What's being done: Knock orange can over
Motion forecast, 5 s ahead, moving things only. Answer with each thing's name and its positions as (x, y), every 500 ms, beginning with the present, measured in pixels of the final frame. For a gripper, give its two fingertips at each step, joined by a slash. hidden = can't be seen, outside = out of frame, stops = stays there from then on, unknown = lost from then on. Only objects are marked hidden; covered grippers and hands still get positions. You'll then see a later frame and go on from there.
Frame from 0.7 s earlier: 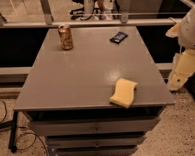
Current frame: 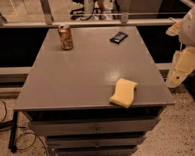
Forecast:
orange can: (66, 37) (66, 37) (66, 37) (66, 37) (66, 37) (66, 37) (66, 37) (66, 37) (66, 37) (72, 34) (75, 30)
robot gripper: (170, 85)/(167, 32) (145, 72)/(147, 27) (121, 58)/(128, 22) (102, 50)/(112, 20) (86, 52)/(96, 24) (71, 47)/(81, 21) (62, 45)/(74, 22) (59, 43)/(69, 26) (60, 40)/(65, 30) (67, 37)/(71, 28) (71, 34)/(75, 25)

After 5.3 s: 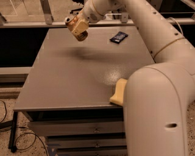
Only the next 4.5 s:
orange can: (76, 28) (78, 38) (79, 48) (75, 52) (70, 55) (66, 56) (66, 56) (66, 57) (65, 55) (67, 56)
robot gripper: (73, 33)/(76, 24) (78, 45)/(78, 35) (80, 55)/(77, 44) (78, 59)/(73, 49) (73, 62)/(67, 51) (78, 66)/(58, 42) (80, 66)/(59, 41) (82, 65)/(66, 39) (89, 62)/(81, 35) (101, 58)/(104, 34)

